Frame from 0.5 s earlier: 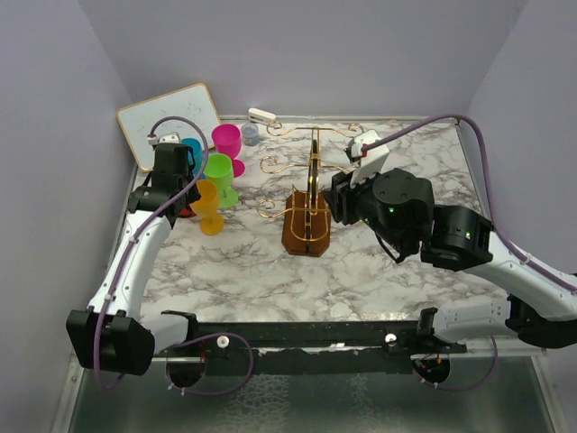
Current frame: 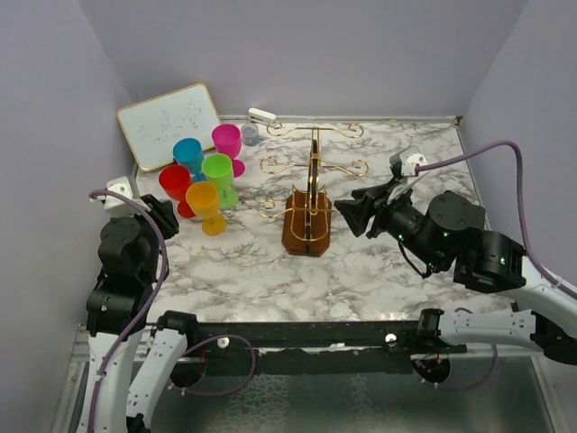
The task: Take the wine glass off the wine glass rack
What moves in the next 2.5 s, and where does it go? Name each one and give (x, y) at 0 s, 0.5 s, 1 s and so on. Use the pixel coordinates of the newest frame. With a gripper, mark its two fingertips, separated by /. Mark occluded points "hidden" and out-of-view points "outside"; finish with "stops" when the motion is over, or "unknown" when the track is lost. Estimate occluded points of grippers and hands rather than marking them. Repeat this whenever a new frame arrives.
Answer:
robot's left gripper: (159, 205)/(169, 201) (150, 225)/(160, 222) (153, 226)/(164, 222) (154, 229)/(170, 223) (160, 230)/(177, 223) (159, 231)/(175, 225)
robot's right gripper: (334, 200)/(348, 191) (342, 94)/(357, 92) (390, 165)/(407, 169) (395, 209)/(423, 214) (417, 211)/(448, 221) (419, 212)/(451, 223)

